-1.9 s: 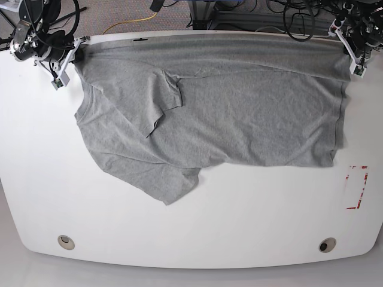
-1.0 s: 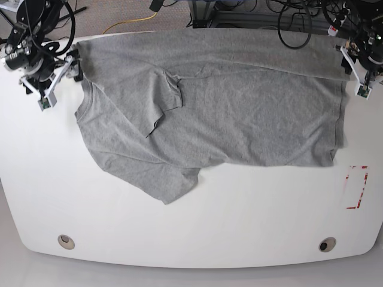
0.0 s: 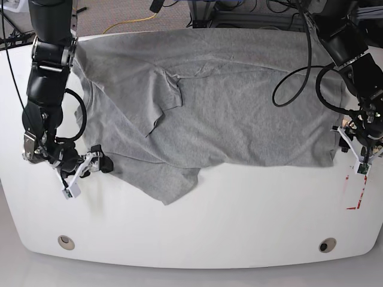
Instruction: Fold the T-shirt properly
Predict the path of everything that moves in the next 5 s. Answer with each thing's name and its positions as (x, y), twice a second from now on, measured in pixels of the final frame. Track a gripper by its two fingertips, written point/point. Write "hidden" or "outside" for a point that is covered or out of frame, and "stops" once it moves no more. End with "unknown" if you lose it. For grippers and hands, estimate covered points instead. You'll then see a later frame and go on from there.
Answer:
grey T-shirt: (205, 103) (205, 103) (205, 103) (205, 103) (205, 103) (205, 103) (205, 103) (206, 106) (205, 115) (204, 113) (202, 101)
robot's left gripper: (361, 155)/(345, 151) (358, 153)/(343, 149) (356, 146)/(341, 142) (366, 151)/(342, 151) (352, 161)/(330, 164) (343, 159)/(323, 162) (328, 164)/(327, 164) (339, 173)/(338, 173) (345, 176)/(345, 176) (346, 162)/(345, 162) (343, 135)/(342, 135)
robot's right gripper: (109, 171)/(89, 174) (104, 171)/(86, 170) (120, 170)/(102, 169) (122, 166)/(117, 166) (120, 164)/(119, 164) (120, 164)/(119, 164) (126, 163)/(126, 163) (113, 174)/(112, 174) (103, 184)/(102, 184) (90, 177)/(90, 178) (81, 147)/(80, 147)

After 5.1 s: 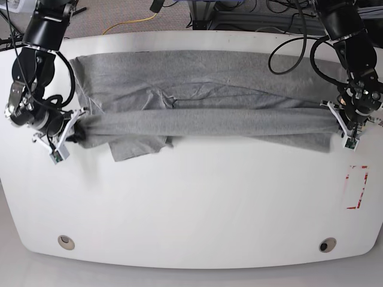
grey T-shirt: (202, 98) (204, 87) (206, 84) (208, 81) (208, 81) (209, 80) stops
robot's left gripper: (345, 130)/(344, 129) (347, 100)/(346, 99) (360, 101)/(343, 94) (358, 107)/(340, 101) (354, 88)/(337, 82) (354, 84)/(336, 78) (353, 85)/(336, 78) (354, 85)/(337, 78) (353, 85)/(336, 78) (353, 85)/(336, 79) (357, 100)/(338, 94)
robot's right gripper: (81, 136)/(80, 136) (89, 100)/(88, 101) (103, 99)/(78, 108) (118, 120)/(94, 128) (123, 131)/(102, 134) (135, 125)/(119, 128) (127, 131)/(126, 131) (106, 103)/(105, 103) (97, 89)/(96, 89) (89, 83)/(70, 86) (134, 83)/(119, 89)

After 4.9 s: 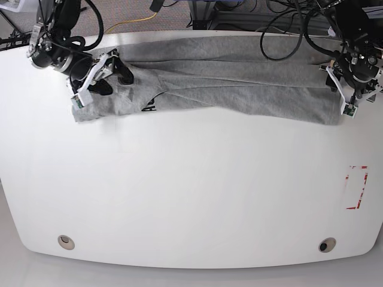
grey T-shirt: (209, 77) (209, 77) (208, 77) (208, 77) (211, 77) (211, 77) (213, 76) (216, 75) (220, 72) (224, 69) (224, 69)
robot's left gripper: (355, 100)/(336, 94) (366, 100)/(348, 96) (347, 83)/(329, 78) (338, 82)/(337, 82) (346, 86)/(343, 85) (346, 82)/(343, 81) (349, 85)/(349, 85) (352, 81)/(351, 80) (362, 51)/(362, 51) (361, 54)/(346, 48) (349, 61)/(335, 54)
robot's right gripper: (127, 84)/(109, 91) (144, 77)/(129, 83) (144, 77)/(128, 83) (144, 77)/(128, 83) (144, 77)/(128, 83) (144, 77)/(128, 83) (144, 77)/(128, 83) (144, 77)/(128, 83) (146, 77)/(130, 83) (146, 77)/(130, 83) (150, 87)/(134, 95)

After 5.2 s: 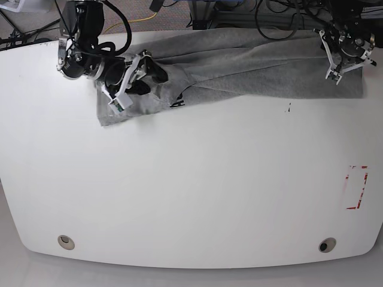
grey T-shirt: (224, 69) (225, 72) (221, 92) (220, 100) (220, 100) (221, 100) (221, 100) (221, 100) (220, 100) (212, 101) (194, 102)
robot's left gripper: (344, 59)/(332, 52) (341, 72)/(330, 66) (338, 98)/(327, 93) (349, 114)/(336, 109) (364, 109)/(345, 109) (369, 116)/(353, 119) (353, 112)/(336, 112) (345, 103)/(328, 102) (334, 103)/(331, 103) (301, 114)/(299, 113) (246, 115)/(243, 113)
robot's right gripper: (161, 82)/(146, 91) (158, 86)/(150, 89) (130, 111)/(123, 112) (126, 114)/(119, 114) stops

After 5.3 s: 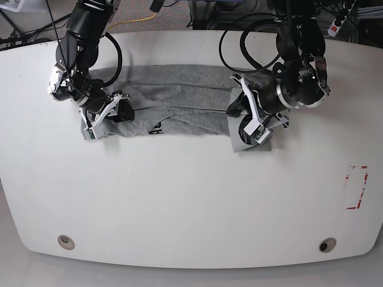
grey T-shirt: (183, 103) (181, 102) (182, 101) (181, 100) (179, 100) (179, 100) (174, 99) (166, 102) (177, 110) (184, 115) (186, 115)
robot's left gripper: (232, 119)/(229, 117) (211, 121)/(196, 110) (242, 133)/(225, 124) (284, 121)/(267, 116) (275, 121)/(259, 116) (269, 114)/(253, 110) (268, 112)/(253, 109) (241, 112)/(225, 108) (227, 117)/(212, 114) stops
robot's right gripper: (128, 113)/(121, 113) (130, 113)/(123, 114) (130, 114)/(123, 114) (123, 122)/(102, 123) (76, 111)/(59, 105) (101, 109)/(86, 103) (102, 101)/(101, 100) (93, 115)/(91, 115) (151, 125)/(149, 126) (167, 124)/(165, 124) (192, 123)/(190, 124)

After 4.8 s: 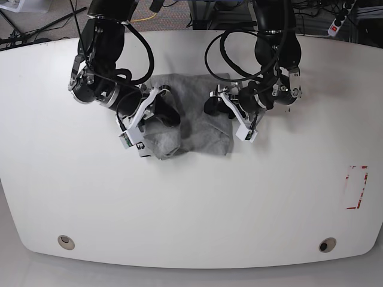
robot's left gripper: (227, 116)/(212, 113) (227, 116)/(212, 113) (239, 117)/(223, 113) (302, 131)/(286, 127) (342, 120)/(327, 119) (345, 120)/(330, 119) (336, 124)/(320, 121) (329, 128)/(312, 124) (320, 130)/(303, 124) (320, 129)/(303, 124) (271, 130)/(255, 119)
robot's right gripper: (176, 123)/(174, 124) (194, 120)/(184, 125) (212, 114)/(190, 131) (204, 113)/(182, 129) (207, 107)/(187, 122) (239, 123)/(219, 138) (199, 103)/(179, 118) (230, 81)/(214, 95) (221, 117)/(208, 130) (220, 130)/(208, 137) (176, 160)/(162, 167)

